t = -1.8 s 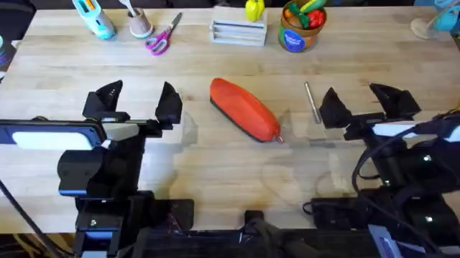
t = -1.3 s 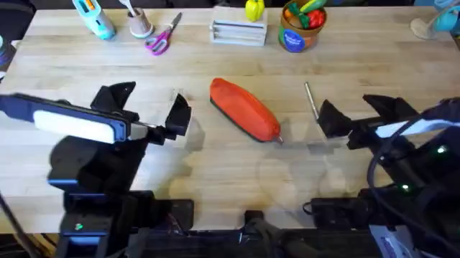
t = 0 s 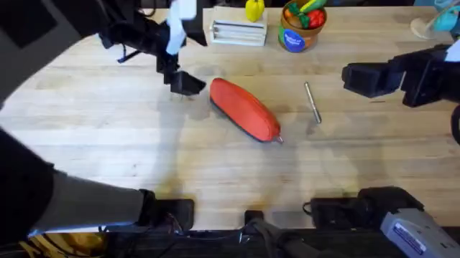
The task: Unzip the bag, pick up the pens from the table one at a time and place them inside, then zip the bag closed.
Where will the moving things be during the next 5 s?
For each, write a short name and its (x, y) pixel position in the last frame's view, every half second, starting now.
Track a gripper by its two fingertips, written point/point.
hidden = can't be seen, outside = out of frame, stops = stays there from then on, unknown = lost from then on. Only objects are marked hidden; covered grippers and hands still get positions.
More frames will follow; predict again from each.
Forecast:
robot's left gripper: (208, 46)/(209, 81) (229, 67)/(220, 99) (229, 74)/(219, 105) (224, 88)/(224, 89) stops
robot's right gripper: (347, 67)/(391, 59) (347, 67)/(391, 59) (347, 67)/(391, 59) (339, 83)/(379, 77) (294, 126)/(323, 115) (271, 138)/(296, 126) (258, 138)/(279, 128) (268, 141)/(275, 137) (268, 138)/(272, 136) (272, 137)/(272, 137) (262, 109)/(262, 109)

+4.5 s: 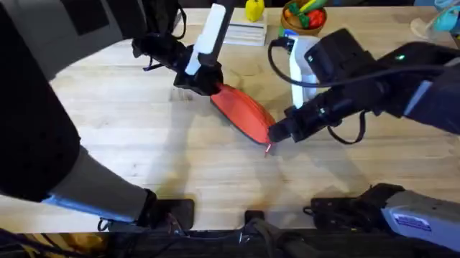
robot's left gripper: (224, 88)/(224, 88) (224, 89)/(224, 89) (224, 89)/(224, 89) (224, 89)/(224, 89) (228, 78)/(220, 101) (222, 76)/(213, 106) (200, 68)/(193, 102) (192, 61)/(187, 97) stops
robot's right gripper: (272, 137)/(272, 137) (262, 109)/(262, 109) (226, 81)/(226, 81) (229, 83)/(252, 83) (266, 82)/(294, 73) (268, 92)/(268, 92) (252, 97)/(252, 97) (245, 95)/(248, 94) (229, 102)/(256, 91) (293, 62)/(333, 54) (308, 89)/(342, 88)

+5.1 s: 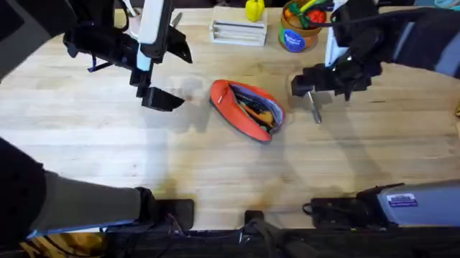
silver pen: (313, 102) (297, 88) (281, 74) (267, 69) (261, 97) (256, 110) (252, 111) (247, 111) (247, 111) (248, 112) (251, 112)
robot's right gripper: (304, 92)/(337, 91) (311, 97)/(311, 97) (310, 47)/(310, 47) (255, 67)/(255, 67) (253, 100)/(253, 100) (254, 108)/(254, 108) (243, 101)/(243, 101) (228, 91)/(251, 70) (211, 82)/(241, 82) (192, 105)/(227, 102) (199, 92)/(232, 91)

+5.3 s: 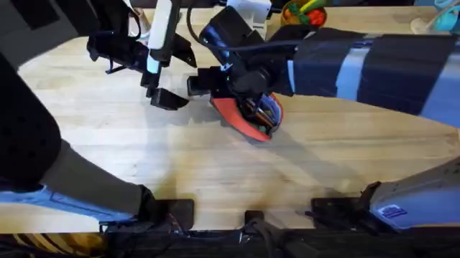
robot's left gripper: (197, 67)/(191, 99) (197, 67)/(191, 99) (197, 62)/(191, 95) (194, 62)/(189, 95) (194, 62)/(189, 95) (194, 63)/(189, 95) (196, 61)/(191, 94) (208, 56)/(205, 90) (220, 67)/(215, 93) (220, 75)/(215, 99) (218, 87)/(218, 87)
robot's right gripper: (203, 89)/(236, 88) (199, 45)/(239, 61) (190, 79)/(225, 94) (207, 79)/(236, 93) (222, 82)/(233, 88) (225, 84)/(227, 86) (224, 73)/(226, 74) (220, 77)/(220, 77) (219, 77)/(219, 77) (217, 77)/(217, 77) (220, 79)/(220, 79)

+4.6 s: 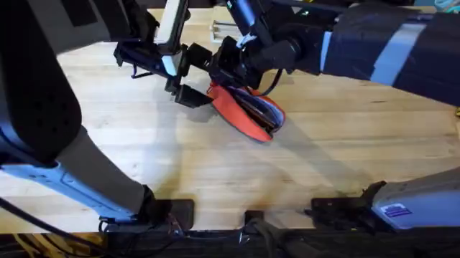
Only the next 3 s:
orange zippered pencil pouch: (247, 110) (251, 108) (254, 105) (257, 102) (255, 102) stops
robot's left gripper: (220, 76)/(216, 97) (219, 88)/(219, 88) (228, 87)/(228, 87) (224, 90)/(224, 90) (224, 91)/(224, 91) (222, 77)/(215, 107) (217, 77)/(211, 108)
robot's right gripper: (217, 77)/(217, 77) (226, 81)/(226, 81) (268, 86)/(269, 87) (307, 98)/(307, 98) (307, 107)/(309, 108) (303, 75)/(338, 89) (325, 37)/(371, 43)

